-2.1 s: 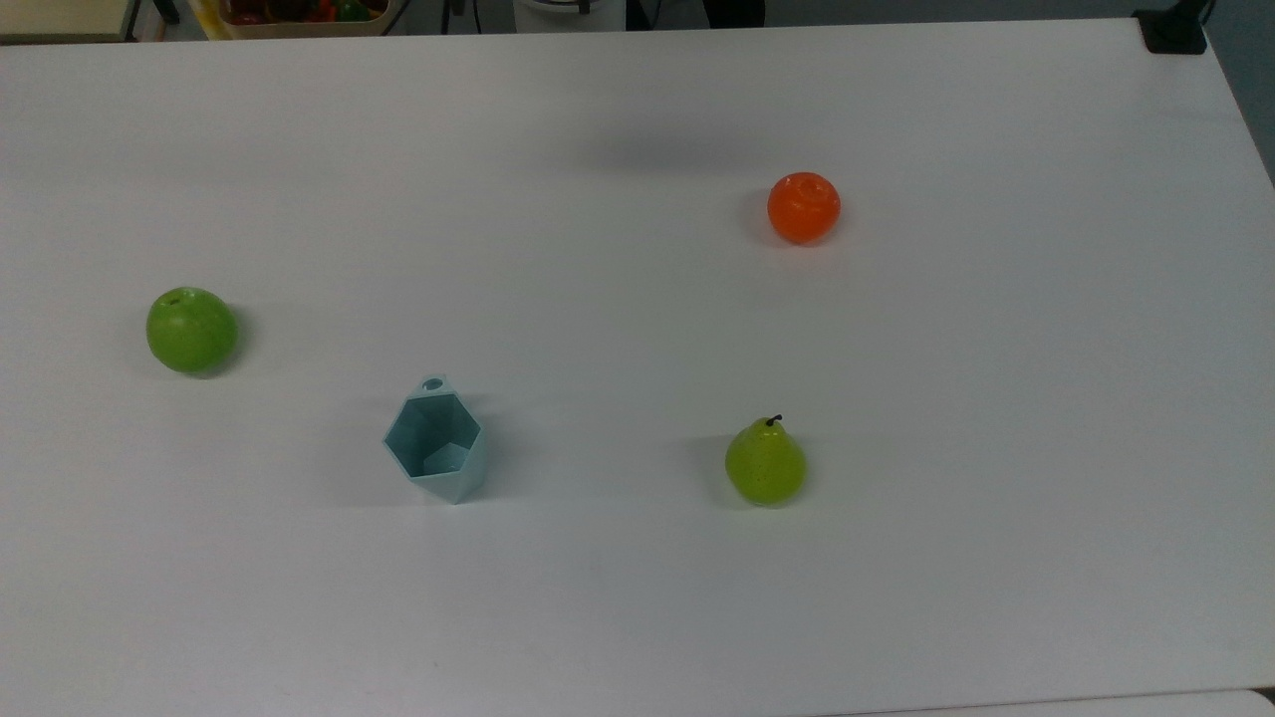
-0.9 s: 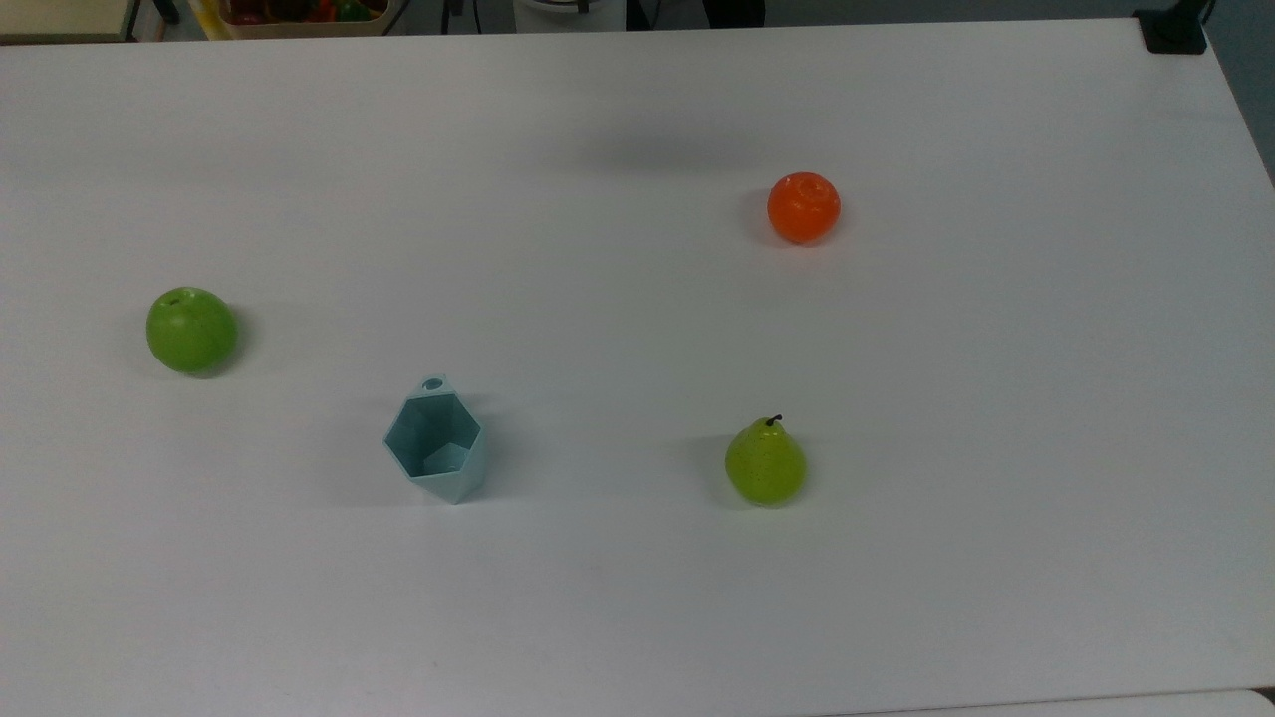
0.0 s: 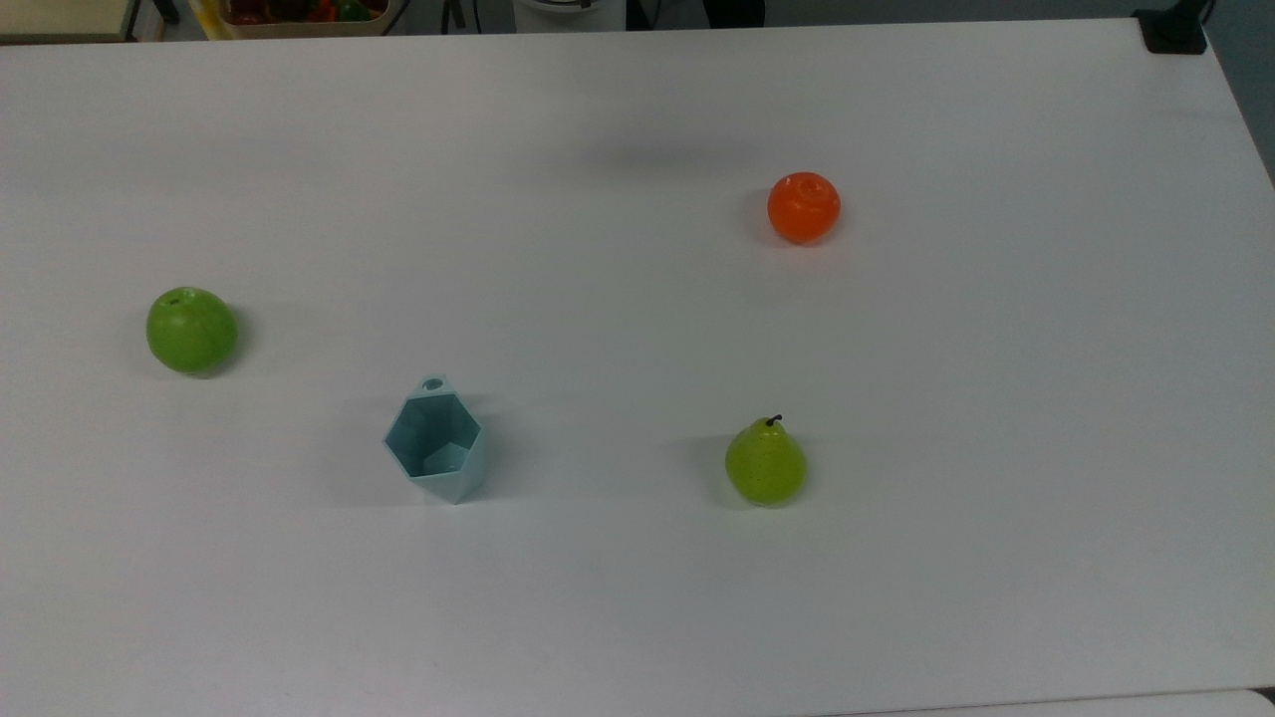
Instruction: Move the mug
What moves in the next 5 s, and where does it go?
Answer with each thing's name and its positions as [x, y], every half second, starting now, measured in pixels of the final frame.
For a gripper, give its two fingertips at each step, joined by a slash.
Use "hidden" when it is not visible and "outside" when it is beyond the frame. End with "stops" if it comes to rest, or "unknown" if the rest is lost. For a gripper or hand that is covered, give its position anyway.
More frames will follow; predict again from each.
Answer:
gripper: [462, 18]/outside [456, 67]/[561, 50] [439, 137]/[515, 125] [416, 229]/[492, 220] [414, 302]/[485, 295] [411, 341]/[478, 338] [385, 372]/[451, 373] [390, 407]/[455, 410] [407, 417]/[453, 419] [421, 422]/[444, 423] [417, 422]/[442, 423]

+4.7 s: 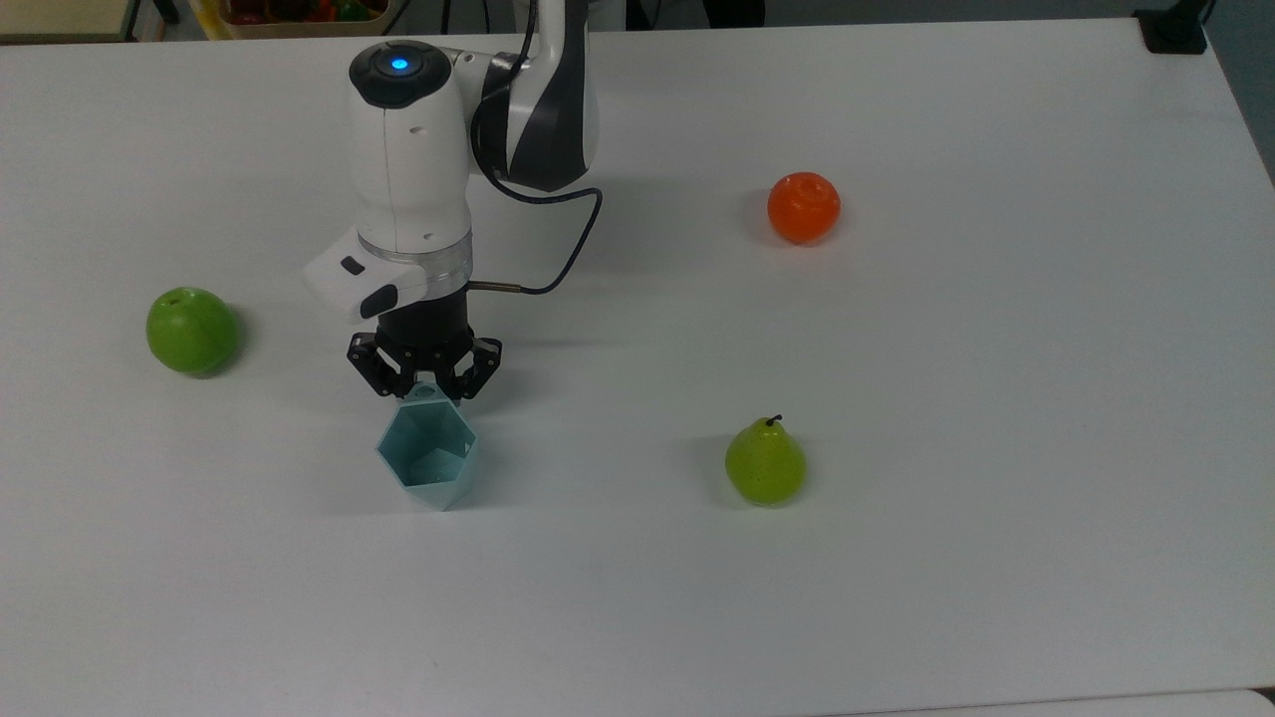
light blue hexagonal mug: [428, 448] [428, 413] [441, 276] [472, 118] [532, 54] [539, 131] [544, 173] [550, 203] stops
gripper: [421, 422]/[444, 423] [411, 411]/[436, 412] [430, 258]/[458, 258] [454, 73]/[480, 71] [513, 29]/[537, 25] [526, 116]/[547, 114] [538, 174]/[558, 173] [536, 186]/[560, 185] [541, 182]/[605, 180] [541, 68]/[630, 64] outside

